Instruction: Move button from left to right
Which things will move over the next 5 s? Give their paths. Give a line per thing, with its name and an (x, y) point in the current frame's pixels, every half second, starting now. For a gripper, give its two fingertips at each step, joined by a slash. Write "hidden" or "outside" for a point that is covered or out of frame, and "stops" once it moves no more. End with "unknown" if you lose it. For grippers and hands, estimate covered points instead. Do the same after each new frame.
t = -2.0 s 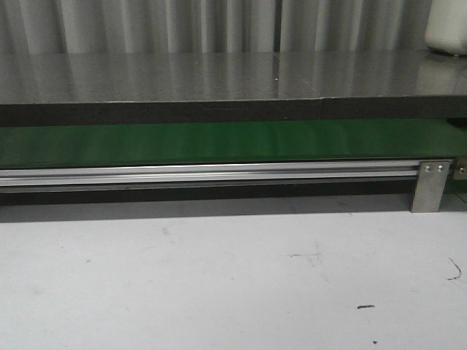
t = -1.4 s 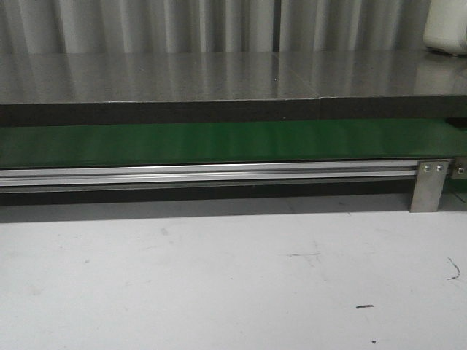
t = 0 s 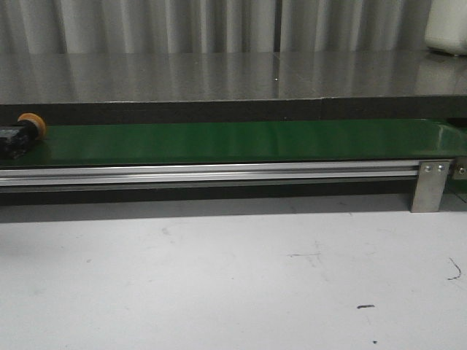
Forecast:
black push button with orange cap: (15, 136) (48, 136) (81, 136) (116, 135) (150, 134) (183, 134) (216, 133) (249, 132) (281, 131) (313, 130) (345, 128)

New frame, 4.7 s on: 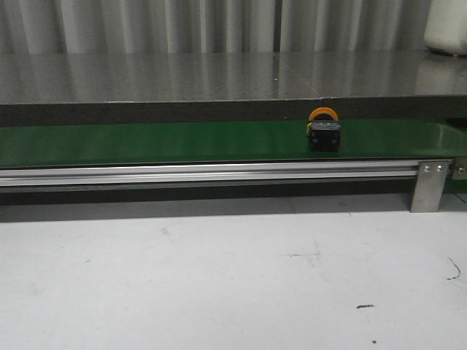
black push button with orange cap: (324, 129) (358, 128) (388, 126) (430, 102) hidden hidden hidden hidden hidden hidden hidden
black robot gripper: outside (371, 93)/(438, 92) (350, 137)/(406, 133) (401, 113)/(440, 111) outside outside outside outside outside outside outside

